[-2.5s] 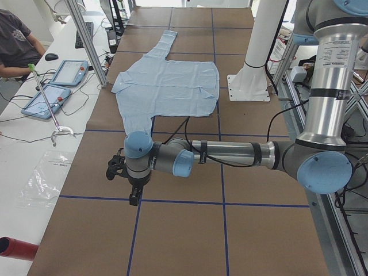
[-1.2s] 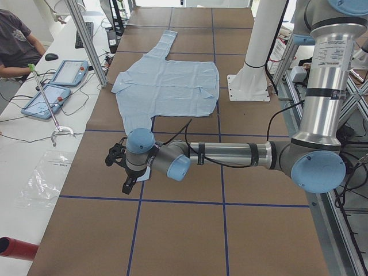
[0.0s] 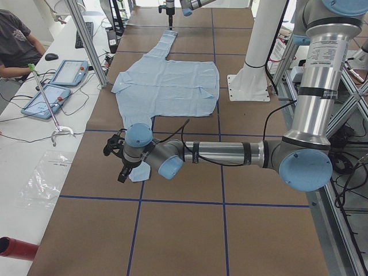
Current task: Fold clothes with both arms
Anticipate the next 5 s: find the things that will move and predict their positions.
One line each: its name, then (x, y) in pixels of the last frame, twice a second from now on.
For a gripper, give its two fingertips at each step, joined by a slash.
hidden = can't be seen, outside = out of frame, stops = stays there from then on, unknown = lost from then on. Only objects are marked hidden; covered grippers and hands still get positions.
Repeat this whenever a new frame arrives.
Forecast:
robot's right gripper: (171, 31)/(171, 26) (174, 33)/(174, 29) (175, 34)/(175, 31) (175, 34)/(175, 31) (175, 34)/(175, 32) (175, 34)/(175, 32) (174, 32)/(173, 32) (169, 27)/(168, 27) (156, 29)/(156, 29) (144, 40)/(144, 40) (145, 61)/(145, 61)

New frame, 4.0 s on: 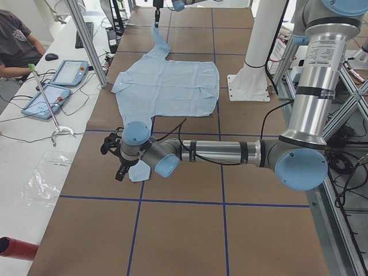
robot's left gripper: (121, 177)/(131, 160) (122, 177)/(131, 160) (122, 177)/(132, 160) (122, 178)/(132, 161) (123, 178)/(132, 161) (124, 179)/(133, 162) (135, 175)/(140, 158) (147, 174)/(147, 158) (150, 176)/(148, 163) (151, 179)/(149, 166) (150, 179)/(149, 168)
robot's right gripper: (157, 28)/(157, 28) (145, 39)/(145, 39) (144, 59)/(144, 59) (147, 79)/(147, 79) (142, 87)/(142, 86) (144, 90)/(142, 84) (145, 83)/(145, 76) (147, 64)/(149, 56) (151, 57)/(152, 49) stops

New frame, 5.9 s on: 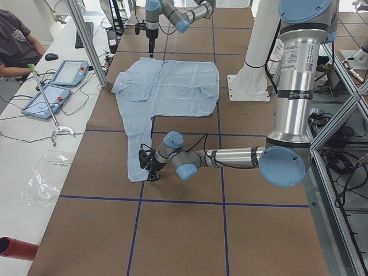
light blue shirt: (161, 95) (161, 95) (161, 95) (161, 95) (161, 95) (161, 95) (161, 93) (162, 91) (163, 89) stops
robot's left gripper: (149, 180)/(147, 170) (147, 180)/(146, 170) (147, 181)/(145, 172) (147, 180)/(145, 173) (145, 177)/(145, 175) (138, 168)/(138, 167) (122, 133)/(122, 133) (118, 94)/(118, 94) (126, 65)/(126, 65) (127, 53)/(127, 53) (136, 59)/(136, 58)
robot's right gripper: (152, 57)/(153, 50) (152, 58)/(153, 50) (152, 58)/(153, 50) (153, 58)/(154, 50) (153, 58)/(154, 50) (155, 57)/(156, 49) (157, 51)/(157, 44) (157, 37)/(157, 29) (158, 25)/(158, 18) (159, 22)/(159, 15) (159, 22)/(159, 15)

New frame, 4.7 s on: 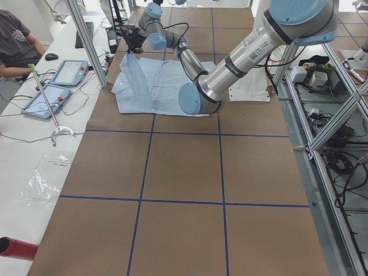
robot's left gripper: (129, 53)/(128, 53) (140, 62)/(140, 62) (152, 69)/(152, 69) (161, 68)/(161, 67) (169, 68)/(166, 58) (167, 68)/(164, 57) (168, 73)/(166, 62) (173, 79)/(173, 67) (176, 80)/(177, 67) stops
robot's right gripper: (159, 22)/(159, 15) (159, 22)/(159, 16) (159, 20)/(159, 14) (159, 20)/(159, 14) (158, 20)/(158, 14) (158, 19)/(158, 13) (162, 21)/(162, 15) (173, 33)/(174, 27) (189, 49)/(190, 44) (201, 59)/(201, 53) (206, 64)/(206, 58)

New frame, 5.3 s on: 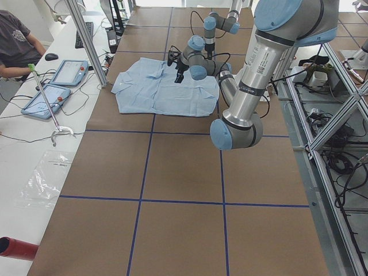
robot's left gripper: (176, 82)/(176, 70) (175, 85)/(176, 73) (175, 85)/(176, 73) (175, 86)/(175, 74) (175, 92)/(175, 80) (183, 109)/(183, 97) (196, 119)/(196, 108) (202, 118)/(201, 109) (202, 116)/(201, 111) (203, 115)/(203, 110) (205, 116)/(205, 111)
robot's right gripper: (210, 67)/(209, 60) (211, 67)/(211, 62) (211, 66)/(211, 61) (211, 65)/(211, 63) (211, 63)/(211, 62) (209, 61)/(209, 61) (208, 60)/(208, 60) stops

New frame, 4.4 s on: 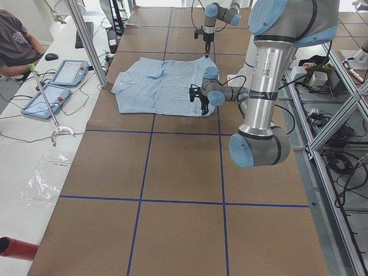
robot's left gripper: (203, 115)/(202, 110) (205, 116)/(204, 111) (207, 116)/(206, 111) (208, 116)/(207, 111) (209, 114)/(208, 110) (209, 114)/(209, 112) (209, 114)/(209, 112) (209, 113)/(209, 113) (208, 111)/(208, 111) (203, 108)/(203, 108) (190, 96)/(190, 96)
robot's right gripper: (207, 58)/(207, 58) (207, 58)/(207, 58) (207, 58)/(207, 58) (207, 58)/(207, 58) (207, 58)/(207, 58) (207, 58)/(207, 58) (207, 58)/(207, 58) (207, 58)/(207, 58) (204, 57)/(204, 57) (199, 51)/(199, 51) (191, 44)/(191, 44)

